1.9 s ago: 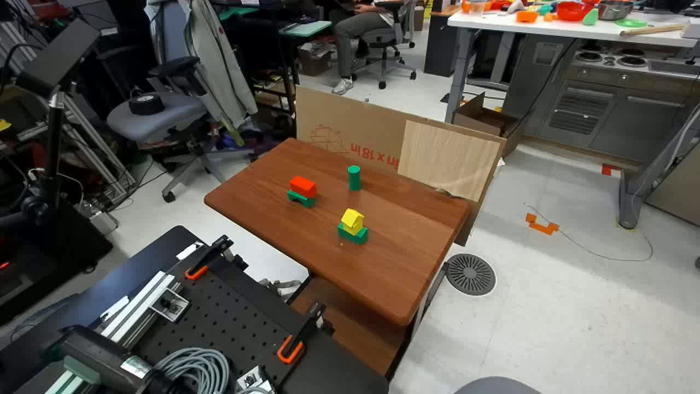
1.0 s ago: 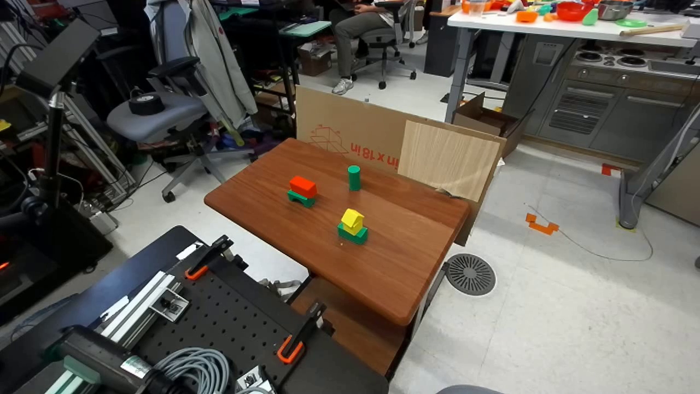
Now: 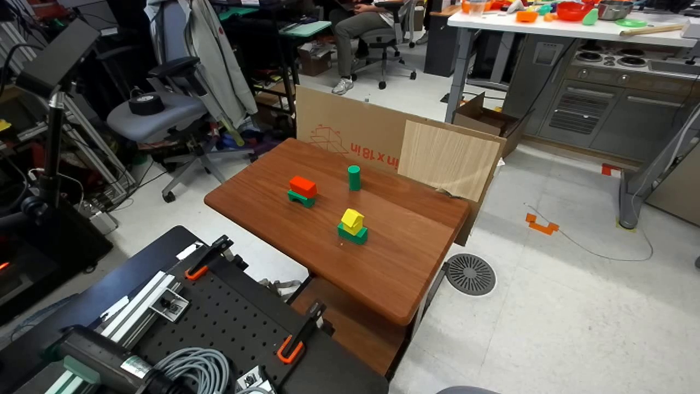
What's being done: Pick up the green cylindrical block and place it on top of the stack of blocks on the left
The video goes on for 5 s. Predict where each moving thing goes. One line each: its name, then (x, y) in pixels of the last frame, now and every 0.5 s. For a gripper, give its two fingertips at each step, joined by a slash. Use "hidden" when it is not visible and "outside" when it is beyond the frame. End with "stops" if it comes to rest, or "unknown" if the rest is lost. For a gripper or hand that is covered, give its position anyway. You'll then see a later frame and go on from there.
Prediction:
gripper: outside/(1, 18) outside/(1, 18) outside/(1, 18) outside/(1, 18) outside/(1, 18) outside/(1, 18) outside/(2, 18) outside/(12, 18) (173, 108)/(150, 98) (283, 186)/(247, 169) (324, 191)/(291, 176)

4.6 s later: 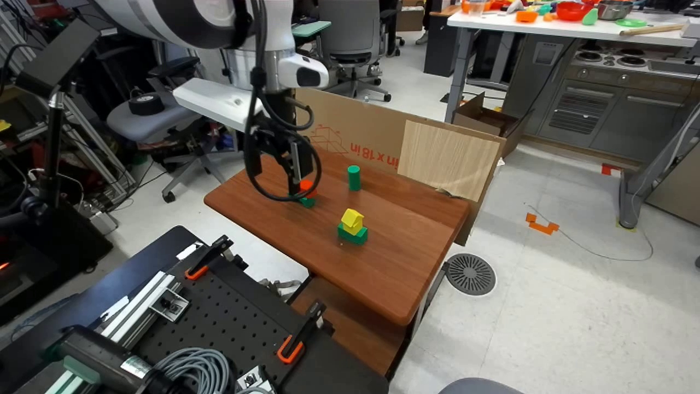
green cylindrical block: (354, 178) (354, 178) (354, 178) (354, 178) (354, 178) (353, 177) (350, 171) (342, 159) (317, 156) (298, 164) (293, 170)
gripper: (294, 192)/(258, 175) (329, 188)/(297, 174) (348, 186)/(318, 173) (361, 179)/(333, 167) (366, 176)/(339, 165) (359, 179)/(345, 173) (361, 175)/(352, 170) (352, 161)/(343, 157) (324, 154)/(314, 150) (306, 169)/(295, 165) (303, 173)/(293, 168)

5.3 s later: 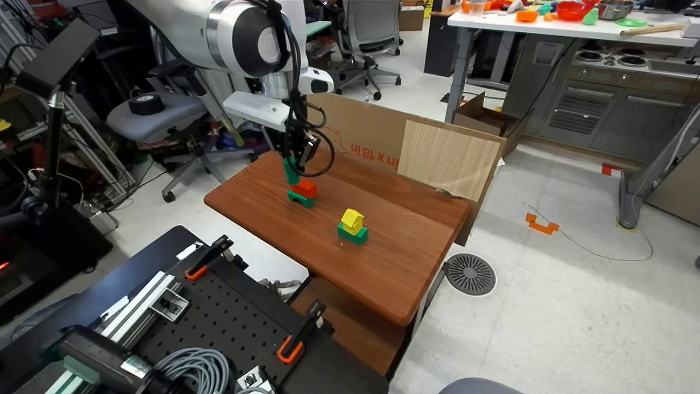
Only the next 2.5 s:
green cylindrical block: (291, 170) (292, 170) (293, 170) (299, 171) (305, 173) (308, 174)
gripper: (301, 172)/(290, 168) (300, 174)/(289, 170) (303, 170)/(292, 167) (310, 169)/(300, 165) (315, 176)/(305, 171) (320, 174)/(301, 166)

